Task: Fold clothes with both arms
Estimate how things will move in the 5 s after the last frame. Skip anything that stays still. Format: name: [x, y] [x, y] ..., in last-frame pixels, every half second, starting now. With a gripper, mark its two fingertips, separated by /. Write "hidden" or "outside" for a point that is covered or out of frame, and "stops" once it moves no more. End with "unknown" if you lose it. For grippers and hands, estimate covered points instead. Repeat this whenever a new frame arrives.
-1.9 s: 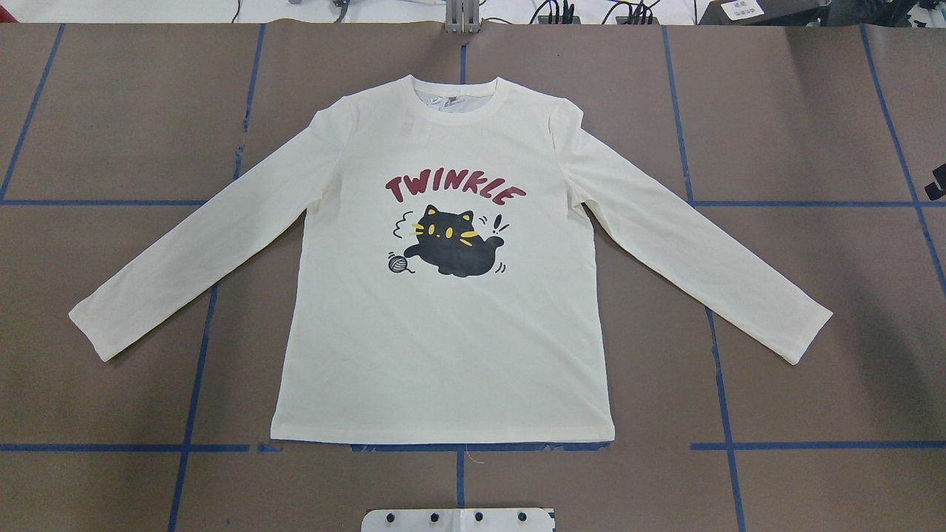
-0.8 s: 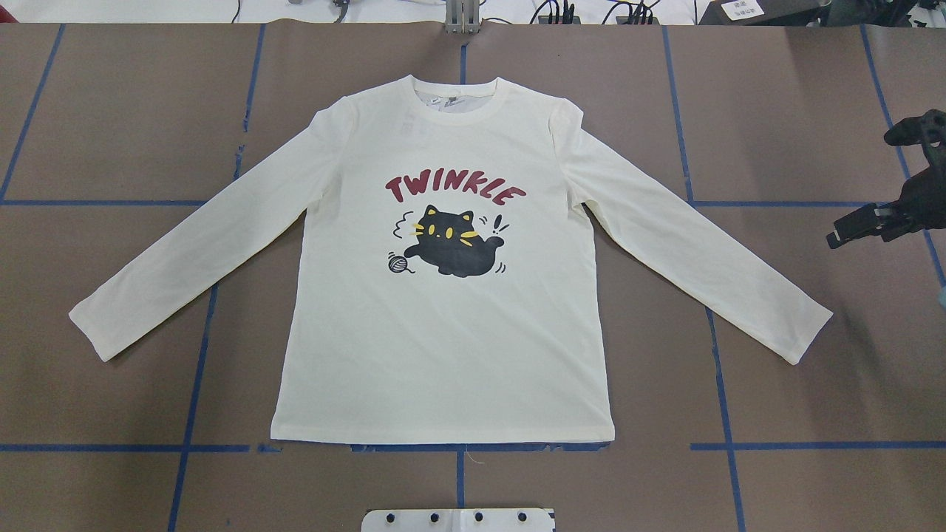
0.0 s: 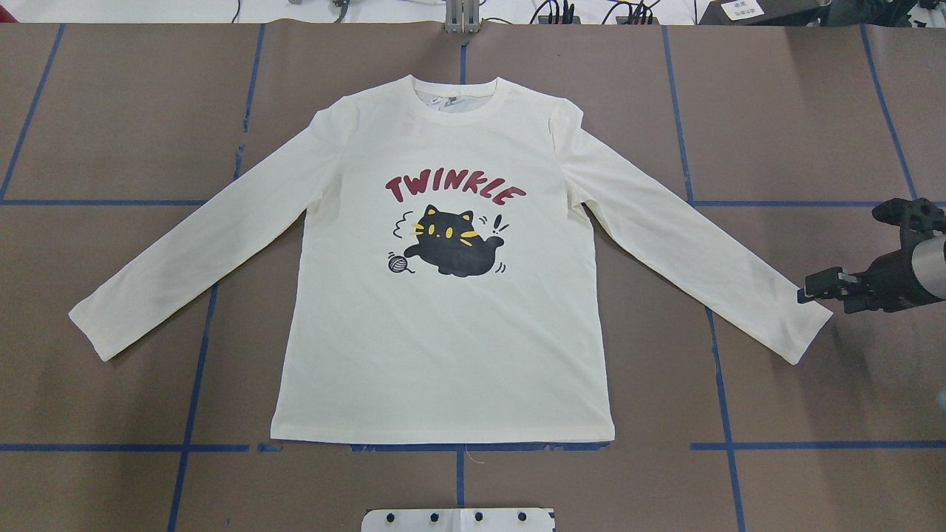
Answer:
white long-sleeved shirt: [449, 259] [449, 259] [449, 259] [448, 259] [434, 260] [420, 261] stops
robot's left gripper: outside outside outside outside outside outside outside outside outside outside [26, 267]/[71, 270]
robot's right gripper: [800, 298]/[844, 307] [798, 300]/[842, 310] [803, 305]/[824, 310] [794, 300]/[795, 300] [657, 215]/[658, 216] [436, 102]/[437, 103] [324, 152]/[325, 152] [267, 172]/[293, 188] [313, 125]/[363, 166] [488, 109]/[532, 150] [650, 99]/[697, 129]

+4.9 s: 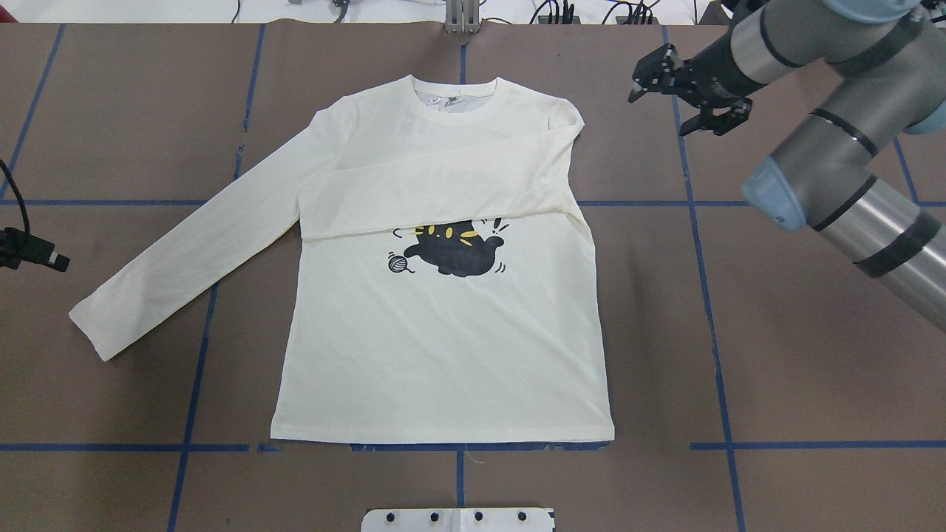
white long-sleeved shirt: [414, 263] [414, 263] [414, 263] [414, 263] [414, 263] [417, 262] [433, 263] [444, 265] stops
robot's left gripper: [19, 263]/[63, 266] [51, 280]/[95, 283] [64, 296]/[100, 299] [71, 303]/[100, 306] [86, 307]/[87, 307] [117, 305]/[117, 305] [257, 212]/[258, 211] [467, 113]/[468, 113] [541, 147]/[541, 147] [525, 149]/[553, 131] [391, 142]/[421, 121]
robot's right gripper: [627, 99]/[674, 130] [701, 106]/[748, 132] [704, 108]/[751, 134] [699, 110]/[746, 137] [698, 111]/[745, 137] [699, 110]/[746, 137] [712, 111]/[759, 138] [732, 113]/[778, 141] [738, 111]/[784, 140] [725, 114]/[772, 142] [626, 193]/[674, 223]

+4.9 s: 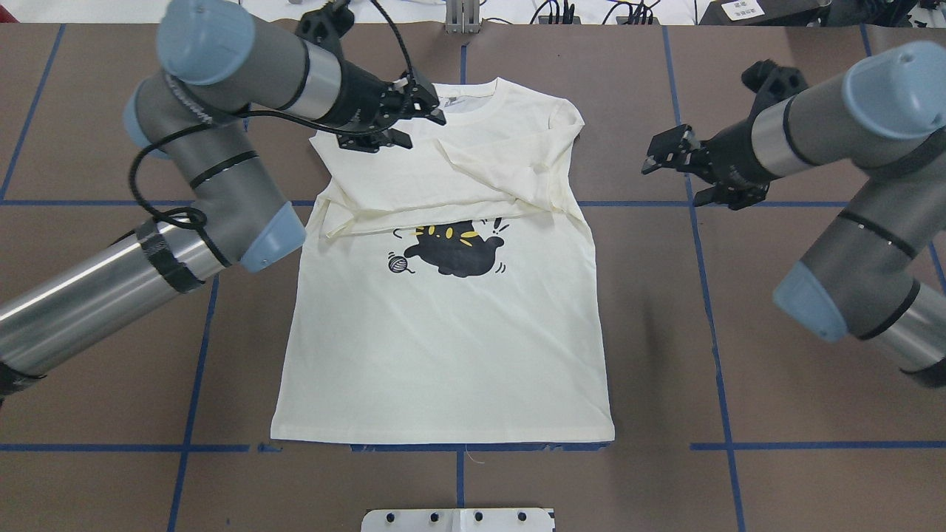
white long-sleeved shirt: [446, 266] [446, 266] [446, 266] [446, 266] [446, 266] [446, 266] [446, 266] [446, 266] [446, 266] [448, 270] [452, 288]
robot's left gripper: [412, 141]/[442, 120] [322, 155]/[351, 139] [306, 160]/[335, 143] [303, 160]/[333, 143] [303, 160]/[333, 143] [285, 191]/[316, 173] [300, 339]/[332, 322] [286, 418]/[319, 404] [270, 435]/[303, 420] [260, 438]/[291, 425] [282, 437]/[283, 437]
robot's right gripper: [645, 173]/[692, 202] [573, 331]/[623, 358] [568, 404]/[618, 430] [580, 409]/[618, 429] [600, 420]/[607, 423] [599, 421]/[600, 421] stops

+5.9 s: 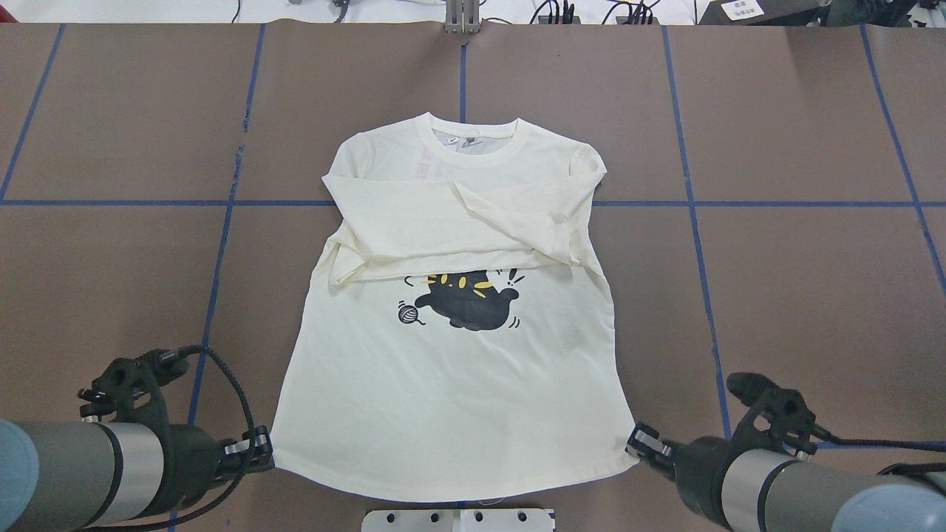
white long-sleeved shirt: [460, 319] [462, 259] [461, 229] [461, 218] stops
robot's left gripper: [269, 456]/[270, 456] [326, 288]/[327, 287] [308, 187]/[309, 186] [312, 165]/[313, 165] [311, 164]/[311, 164] [315, 159]/[321, 157] [301, 154]/[321, 148] [287, 151]/[307, 145] [279, 149]/[299, 143] [277, 145]/[297, 139] [273, 138]/[293, 132]
robot's right gripper: [629, 449]/[630, 450] [600, 306]/[601, 308] [592, 197]/[594, 198] [582, 155]/[583, 156] [587, 144]/[588, 145] [601, 145]/[602, 146] [593, 129]/[620, 147] [587, 163]/[631, 192] [586, 228]/[629, 259] [592, 265]/[633, 295] [596, 282]/[625, 303]

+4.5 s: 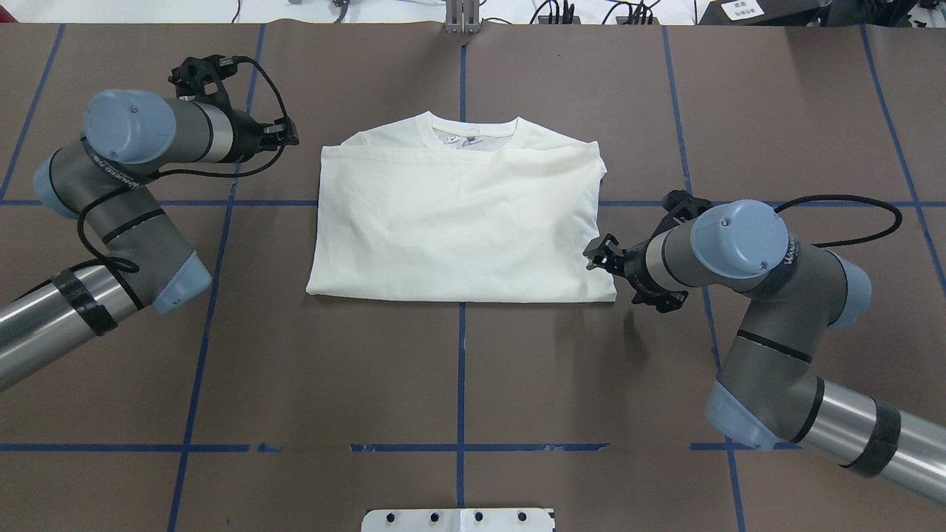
white long-sleeved shirt: [461, 213] [461, 213] [464, 216] [467, 219] [504, 284] [541, 349] [559, 380] [559, 380] [558, 379] [557, 377] [497, 317]
robot's left gripper: [277, 144]/[297, 139] [273, 137]/[293, 131] [269, 133]/[289, 127] [267, 133]/[288, 127] [279, 146]/[302, 139] [317, 209]/[348, 190] [364, 309]/[402, 283] [376, 357]/[414, 334] [377, 348]/[405, 331] [384, 321]/[386, 321] [361, 208]/[362, 208]
robot's right gripper: [592, 265]/[633, 296] [596, 282]/[625, 303] [603, 295]/[606, 297] [618, 305]/[619, 306] [649, 453]/[650, 453] outside [606, 413]/[661, 445] [609, 357]/[660, 392] [607, 356]/[657, 390] [604, 355]/[654, 390] [582, 343]/[631, 379]

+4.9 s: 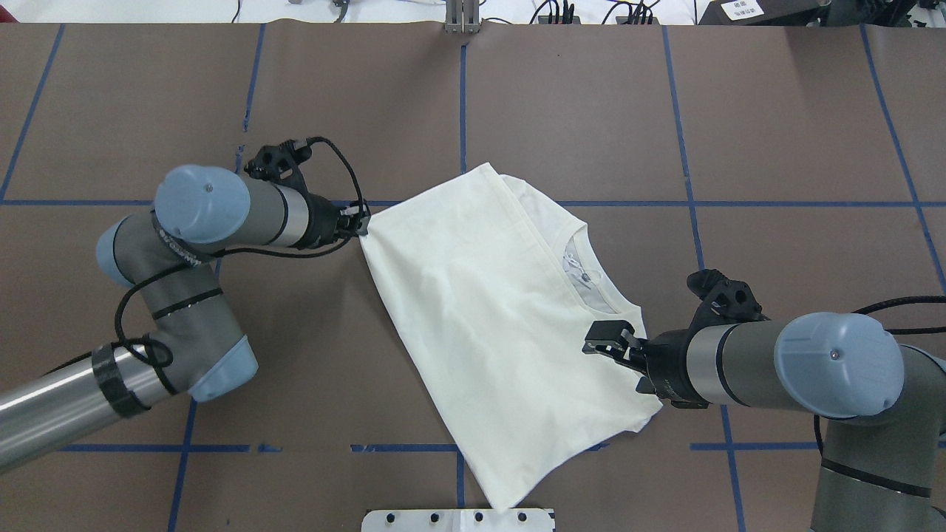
white long-sleeved shirt: [503, 327] [465, 263] [460, 257] stops
robot's left gripper: [364, 230]/[365, 229] [373, 128]/[374, 127] [382, 113]/[392, 109] [357, 124]/[381, 114] [355, 127]/[380, 117] [355, 128]/[380, 118] [355, 130]/[380, 120] [371, 170]/[397, 159] [349, 283]/[378, 268] [341, 371]/[373, 354] [343, 399]/[371, 383]
robot's right gripper: [587, 347]/[636, 382] [570, 331]/[618, 367] [552, 319]/[598, 353] [526, 333]/[570, 366] [517, 346]/[560, 377] [518, 352]/[550, 375] [531, 365]/[533, 366] stops

